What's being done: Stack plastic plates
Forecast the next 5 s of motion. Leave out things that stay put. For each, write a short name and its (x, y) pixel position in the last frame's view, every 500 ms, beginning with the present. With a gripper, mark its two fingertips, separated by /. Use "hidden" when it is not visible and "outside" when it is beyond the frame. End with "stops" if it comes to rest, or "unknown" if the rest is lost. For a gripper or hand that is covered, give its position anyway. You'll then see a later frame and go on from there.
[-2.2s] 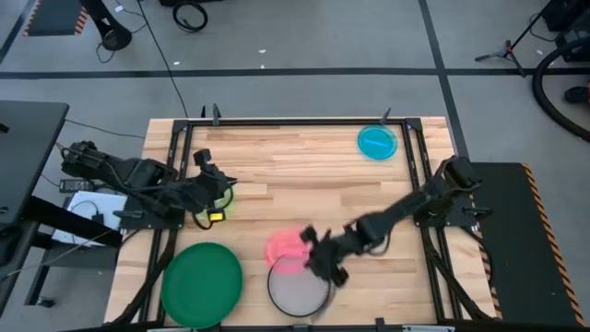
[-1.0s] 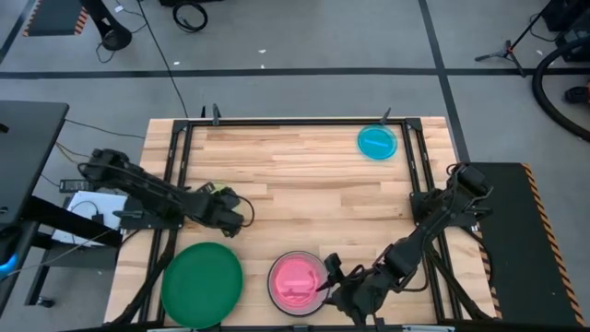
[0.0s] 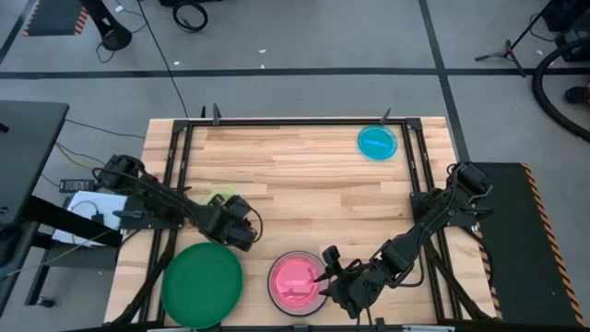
translucent lime plate: (220, 207) (219, 206) (216, 204) (231, 220) (258, 248) (284, 276) (297, 279) stops
robot's left gripper: (238, 209)/(246, 217) (235, 208)/(243, 215) (232, 210)/(232, 211) (247, 218)/(247, 218) (269, 287)/(269, 287) (280, 301)/(280, 301) (281, 300)/(281, 300) (283, 294)/(282, 296) (274, 289)/(269, 297) (263, 298)/(256, 306) (254, 258)/(250, 265)
robot's right gripper: (319, 293)/(315, 282) (319, 293)/(314, 281) (320, 293)/(316, 281) (318, 282)/(314, 271) (334, 223)/(334, 212) (353, 199)/(357, 189) (349, 207)/(352, 197) (352, 191)/(356, 182) (353, 170)/(360, 164) (354, 157)/(361, 152) (357, 148)/(365, 144)

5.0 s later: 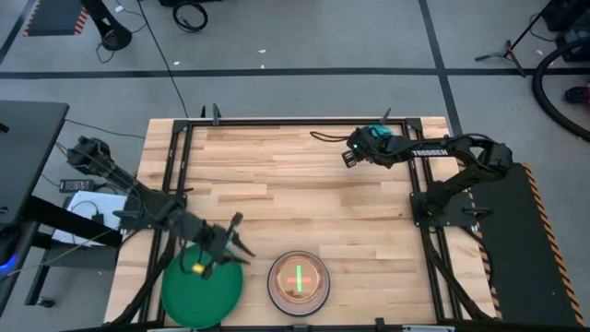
translucent blue plate: (377, 141) (376, 140) (377, 140) (377, 140) (377, 140) (375, 139) (374, 138) (374, 138) (346, 160) (317, 196) (305, 250)
robot's left gripper: (254, 258)/(250, 265) (258, 233)/(255, 240) (242, 178)/(242, 185) (244, 155)/(246, 170) (261, 152)/(262, 171) (273, 168)/(275, 185) (280, 178)/(280, 194) (281, 178)/(281, 195) (279, 188)/(278, 206) (268, 206)/(264, 225) (265, 230)/(258, 251)
robot's right gripper: (357, 148)/(365, 144) (348, 150)/(359, 145) (348, 143)/(360, 137) (350, 148)/(361, 141) (349, 153)/(360, 146) (348, 148)/(360, 142) (357, 143)/(367, 140) (356, 144)/(360, 143) (339, 158)/(340, 158) (308, 221)/(308, 221) (303, 313)/(303, 312)

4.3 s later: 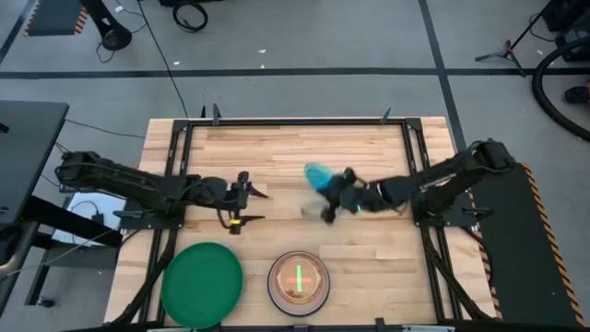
pink plastic plate: (299, 279) (299, 279) (299, 279) (299, 279) (299, 280) (301, 282) (293, 278) (288, 275) stops
translucent lime plate: (299, 278) (299, 278) (299, 278) (299, 278) (299, 278) (301, 281) (293, 277) (288, 274) stops
translucent blue plate: (322, 178) (309, 232) (297, 283) (300, 279) (301, 278) (302, 283) (294, 279) (289, 275) stops
gray plate with dark rim: (299, 283) (299, 283) (299, 283) (299, 283) (299, 283) (300, 285) (293, 280) (286, 276) stops
robot's left gripper: (268, 198)/(265, 217) (267, 228)/(259, 249) (265, 255)/(254, 276) (262, 264)/(251, 285) (267, 255)/(264, 272) (268, 258)/(264, 274) (261, 270)/(256, 285) (258, 242)/(258, 255) (264, 234)/(268, 251) (264, 232)/(271, 248) (265, 245)/(271, 261)
robot's right gripper: (318, 189)/(318, 189) (302, 297)/(302, 296) (303, 308)/(303, 308) (306, 303)/(306, 303) (308, 308)/(306, 301) (312, 309)/(309, 299) (328, 306)/(322, 298) (316, 289)/(311, 279) (313, 288)/(310, 278) (313, 226)/(316, 214) (318, 224)/(322, 208)

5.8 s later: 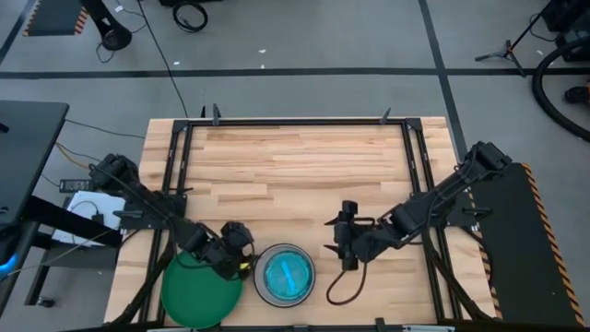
pink plastic plate: (287, 275) (287, 275) (287, 275) (285, 272) (281, 267) (278, 263) (269, 254) (236, 266) (208, 280) (202, 284) (202, 285)
translucent lime plate: (287, 274) (287, 274) (287, 274) (285, 271) (281, 267) (278, 263) (269, 254) (236, 266) (208, 280) (202, 284) (202, 285)
translucent blue plate: (288, 275) (288, 275) (288, 275) (285, 272) (282, 268) (278, 264) (269, 254) (236, 266) (208, 280) (202, 284) (202, 285)
gray plate with dark rim: (285, 275) (285, 275) (285, 275) (283, 272) (280, 267) (277, 263) (267, 253) (235, 266) (206, 280) (201, 283) (202, 285)
robot's left gripper: (254, 242)/(261, 257) (256, 242)/(262, 257) (258, 248)/(264, 263) (258, 252)/(263, 265) (266, 253)/(268, 257) (271, 246)/(272, 247) (259, 226)/(259, 228) (242, 231)/(242, 233) (217, 250)/(216, 252) stops
robot's right gripper: (324, 245)/(325, 225) (326, 248)/(326, 227) (324, 246)/(326, 225) (322, 255)/(323, 233) (322, 255)/(322, 233) (322, 256)/(323, 235) (321, 251)/(322, 230) (313, 244)/(315, 223) (303, 234)/(307, 212) (305, 234)/(310, 214) (295, 217)/(300, 197)

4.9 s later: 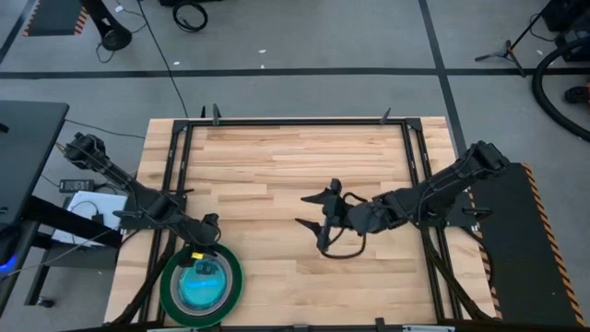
robot's left gripper: (217, 253)/(216, 255) (214, 246)/(209, 259) (228, 230)/(222, 244) (249, 183)/(246, 197) (239, 152)/(240, 158) (228, 164)/(228, 164) (219, 173)/(219, 173) (228, 184)/(228, 184) (229, 191)/(229, 191) (230, 193)/(230, 193) (231, 195)/(231, 196)
robot's right gripper: (296, 220)/(301, 201) (292, 208)/(298, 188) (287, 182)/(292, 165) (295, 156)/(302, 145) (310, 149)/(314, 141) (339, 162)/(340, 156) (354, 178)/(354, 177) (359, 184)/(359, 184) (367, 190)/(367, 189) (367, 186)/(367, 185) (367, 182)/(367, 181)

